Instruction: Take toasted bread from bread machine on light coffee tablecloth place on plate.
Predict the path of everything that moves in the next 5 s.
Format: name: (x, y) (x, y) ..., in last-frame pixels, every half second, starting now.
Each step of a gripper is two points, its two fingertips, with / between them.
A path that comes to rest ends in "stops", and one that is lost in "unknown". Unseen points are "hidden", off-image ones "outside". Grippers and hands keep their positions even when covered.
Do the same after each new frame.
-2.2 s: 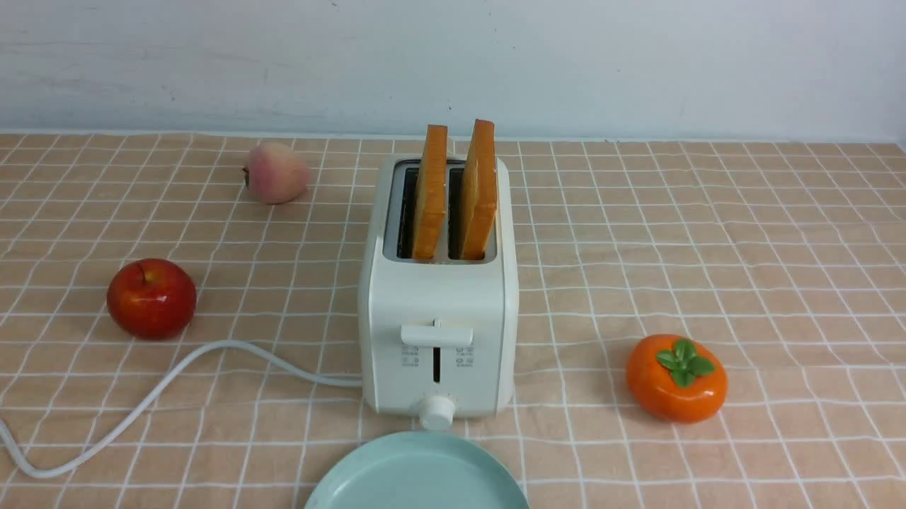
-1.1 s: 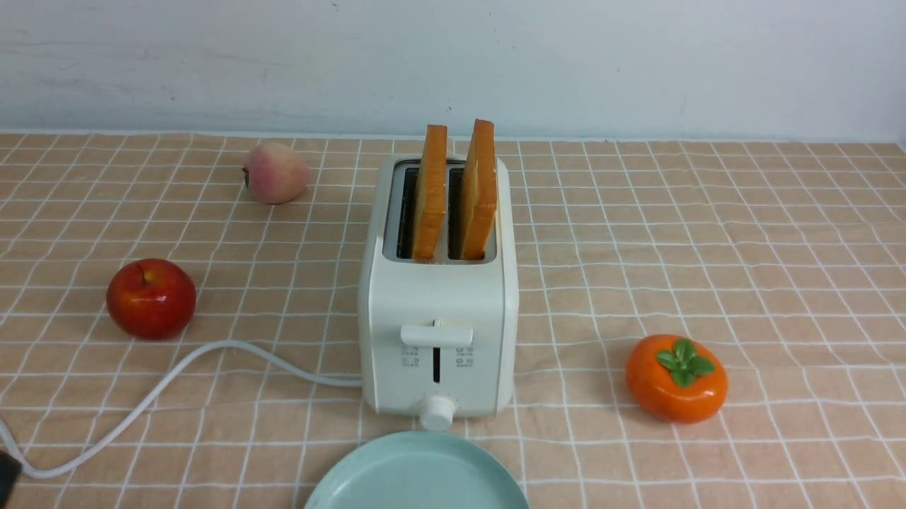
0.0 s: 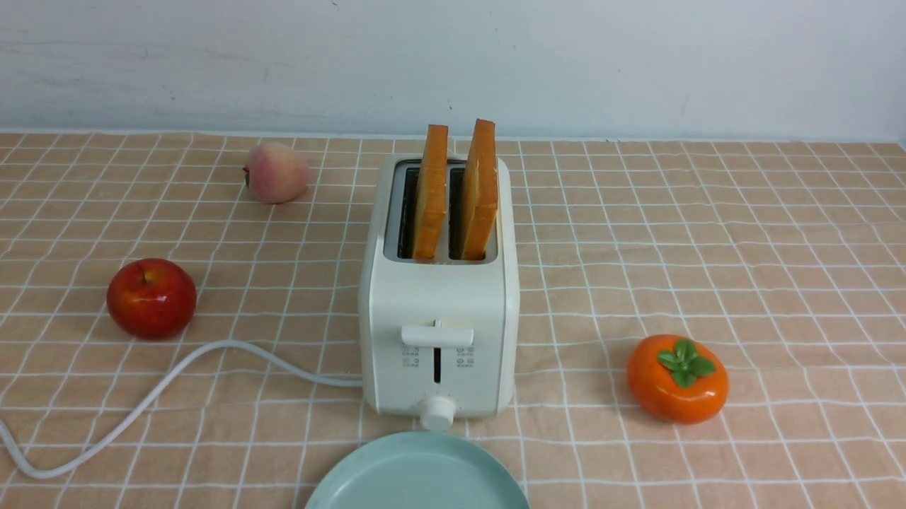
toasted bread slice: (430, 192) (430, 192) (430, 192) (430, 192) (409, 195) (432, 302) (455, 410) (459, 453) (459, 481) (442, 488) (442, 488)
light blue plate: (418, 478) (418, 478) (418, 478) (418, 478) (418, 478) (418, 478) (418, 478) (431, 478) (447, 478) stops
robot's left gripper: outside (67, 320)/(67, 320) (312, 297)/(312, 297) (401, 183)/(447, 193) (397, 185)/(432, 193) (350, 7)/(366, 7) (412, 374)/(425, 373) outside outside (290, 410)/(302, 414) (46, 382)/(46, 382)
robot's right gripper: outside outside (837, 460)/(837, 460) (797, 476)/(797, 476) (795, 455)/(796, 455) (790, 451)/(792, 451) (788, 453)/(791, 454) (787, 455)/(791, 457) (781, 466)/(787, 468) (763, 400)/(769, 402) (643, 235)/(654, 236)

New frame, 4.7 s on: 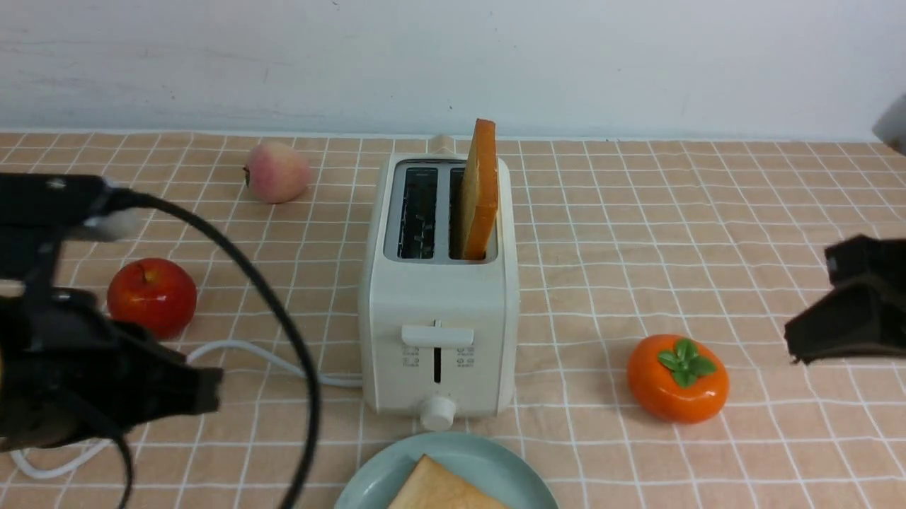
toasted bread slice: (478, 189) (478, 189) (481, 191) (601, 83) (641, 225) (458, 448) (437, 466) (449, 473) (456, 476) stops
robot's left gripper: (180, 370)/(180, 370) (5, 457)/(5, 457) outside outside outside outside outside outside outside (9, 295)/(9, 295) (160, 295)/(160, 295)
robot's right gripper: (781, 340)/(789, 342) (560, 166)/(584, 169) (462, 202)/(513, 213) (580, 33)/(594, 33) (650, 279)/(664, 279) (467, 447)/(477, 451) (463, 486)/(495, 496) (713, 370)/(735, 382) outside outside outside

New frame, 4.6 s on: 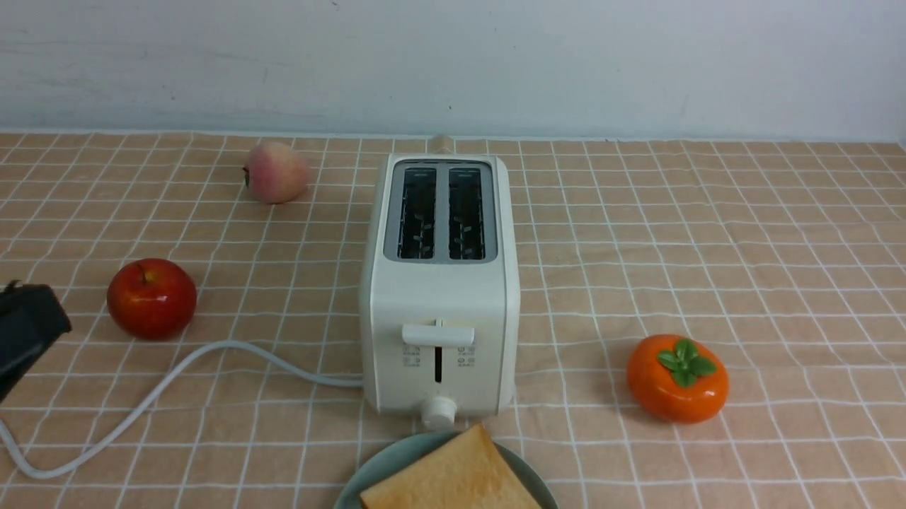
robot's left gripper: (41, 301)/(41, 301) (172, 287)/(172, 287) (172, 292)/(172, 292) (2, 437)/(3, 437) outside stops

